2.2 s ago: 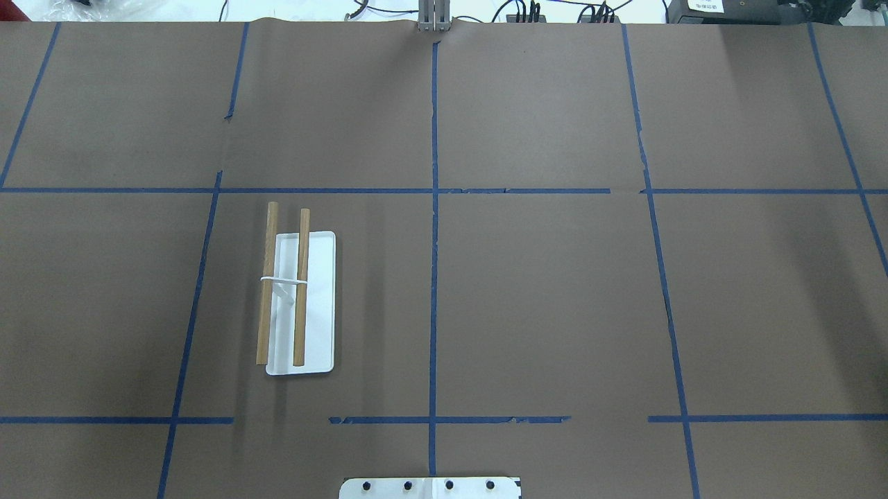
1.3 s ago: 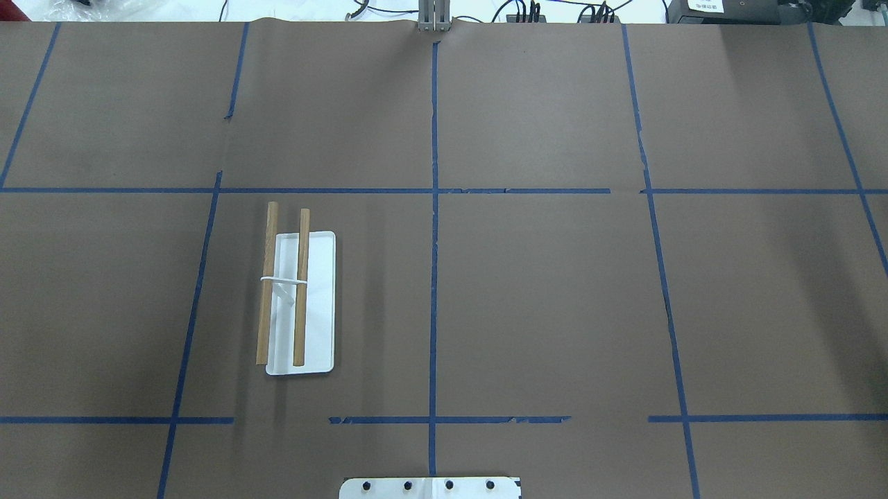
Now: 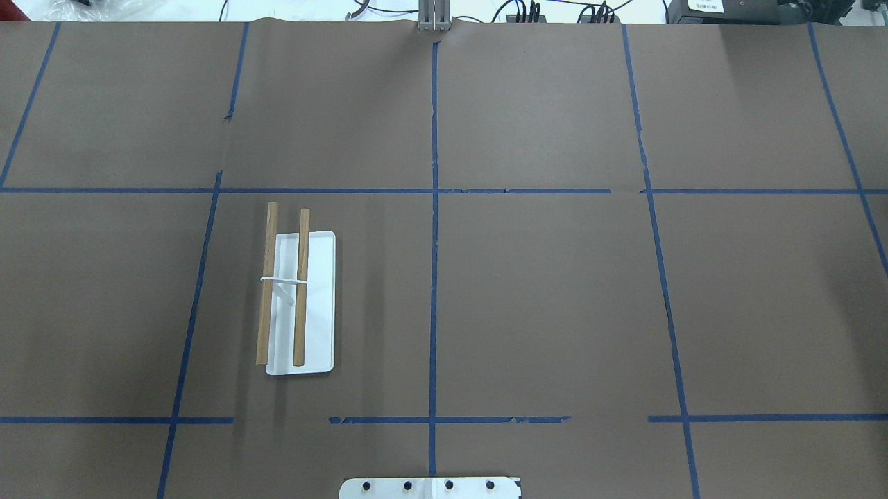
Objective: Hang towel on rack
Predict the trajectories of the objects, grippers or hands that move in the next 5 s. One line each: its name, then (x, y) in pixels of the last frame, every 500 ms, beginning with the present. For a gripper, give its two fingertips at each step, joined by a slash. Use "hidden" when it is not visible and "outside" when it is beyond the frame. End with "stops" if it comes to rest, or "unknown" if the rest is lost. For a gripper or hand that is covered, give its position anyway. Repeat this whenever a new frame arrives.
purple towel: hidden hidden hidden hidden hidden (885, 219) (818, 176) (680, 181) (586, 184) (511, 184) (465, 186)
robot's left gripper: outside outside outside outside outside outside outside outside/(45, 55) (120, 92)/(166, 60) (219, 110)/(261, 58) (303, 129)/(343, 64)
robot's right gripper: outside outside outside outside outside outside (882, 153)/(884, 154) (709, 133)/(711, 135) (591, 153)/(593, 155) (517, 142)/(519, 143) (454, 145)/(456, 147)

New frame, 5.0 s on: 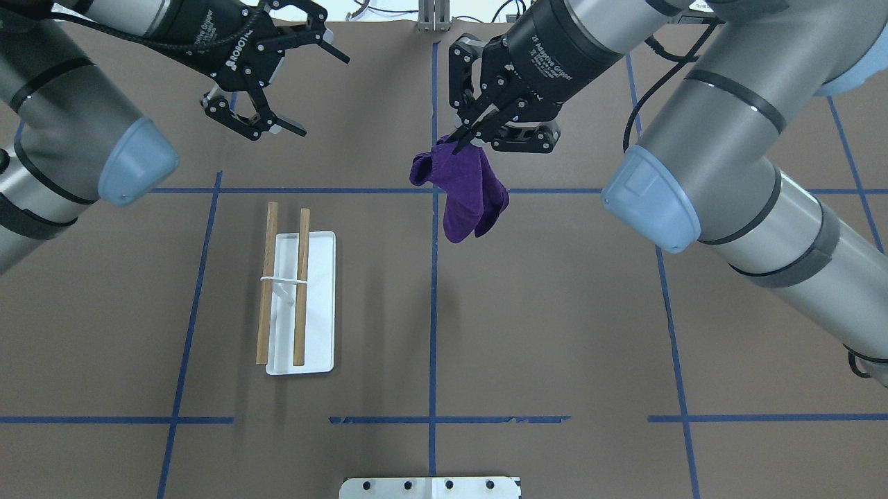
purple towel: (463, 186) (420, 180) (427, 182) (426, 180) (425, 179) (425, 177) (415, 207) (388, 236) (324, 256) (269, 246) (250, 243)
robot's left gripper: (305, 129)/(345, 64) (356, 155)/(395, 89) (368, 165)/(405, 104) (380, 162)/(406, 121) (397, 155)/(403, 146) (399, 152)/(400, 151) (398, 153)/(399, 151) (370, 176)/(371, 175) (261, 205)/(262, 204) (164, 224)/(165, 223) (142, 218)/(142, 217)
robot's right gripper: (452, 145)/(454, 147) (412, 142)/(414, 144) (405, 138)/(407, 140) (404, 137)/(406, 139) (404, 136)/(406, 138) (405, 136)/(407, 139) (442, 140)/(479, 182) (522, 129)/(571, 186) (554, 128)/(602, 181) (565, 128)/(612, 179) (572, 126)/(620, 176)

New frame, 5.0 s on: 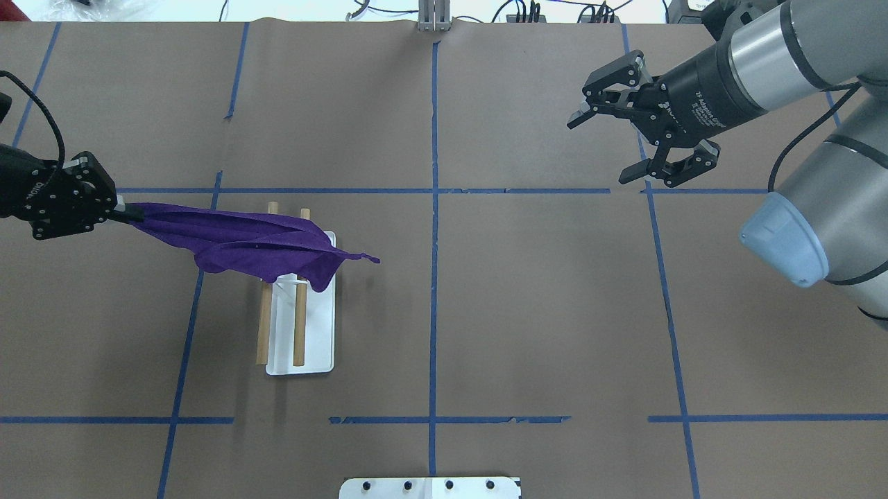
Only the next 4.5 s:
purple towel: (250, 243) (293, 255) stops
robot's left gripper: (142, 218)/(143, 217) (132, 230)/(153, 206) (88, 212)/(125, 183) outside/(34, 176) outside outside outside outside outside outside
robot's right gripper: (572, 126)/(620, 176) (580, 125)/(627, 175) (658, 128)/(706, 166) (809, 154)/(860, 164) outside outside stops

